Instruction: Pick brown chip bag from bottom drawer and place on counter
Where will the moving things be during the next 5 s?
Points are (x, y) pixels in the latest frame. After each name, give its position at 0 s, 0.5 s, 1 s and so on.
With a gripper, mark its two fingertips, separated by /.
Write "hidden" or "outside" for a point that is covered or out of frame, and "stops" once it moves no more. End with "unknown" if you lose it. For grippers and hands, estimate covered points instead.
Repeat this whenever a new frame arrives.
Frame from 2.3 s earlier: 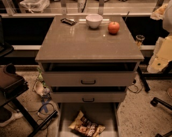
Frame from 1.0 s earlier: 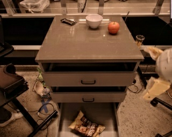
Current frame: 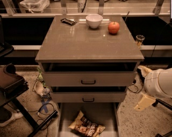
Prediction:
brown chip bag: (87, 126) (87, 126) (87, 126) (87, 126) (87, 126) (87, 126) (87, 126) (87, 126) (86, 127) (85, 128) (84, 129)
robot gripper: (138, 67)/(135, 109) (125, 86)/(119, 124) (113, 100)/(106, 134) (109, 101)/(102, 132) (108, 102)/(100, 131) (103, 106)/(94, 133) (98, 110)/(89, 135) (91, 115)/(84, 136) (87, 118)/(81, 136) (84, 122)/(79, 136) (81, 124)/(78, 133)

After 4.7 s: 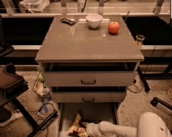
brown chip bag: (84, 129) (84, 129) (84, 129) (84, 129) (85, 127) (86, 126) (87, 124) (88, 120) (90, 103) (92, 81) (93, 52)
robot gripper: (82, 123)/(78, 134) (81, 124)/(78, 133) (81, 125)/(78, 132) (81, 124)/(79, 130) (81, 123)/(80, 126) (83, 121)/(81, 125) (85, 118)/(83, 123) (86, 114)/(84, 119) (89, 95)/(86, 100) (93, 70)/(89, 76) (95, 41)/(90, 47)

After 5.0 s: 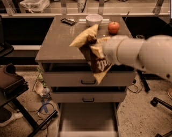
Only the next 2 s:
brown chip bag: (93, 52) (93, 32) (87, 24) (78, 22) (69, 21)
robot gripper: (95, 41)/(90, 47) (94, 17)/(89, 24) (87, 9)/(82, 16) (77, 8)/(72, 15) (67, 7)/(63, 13)

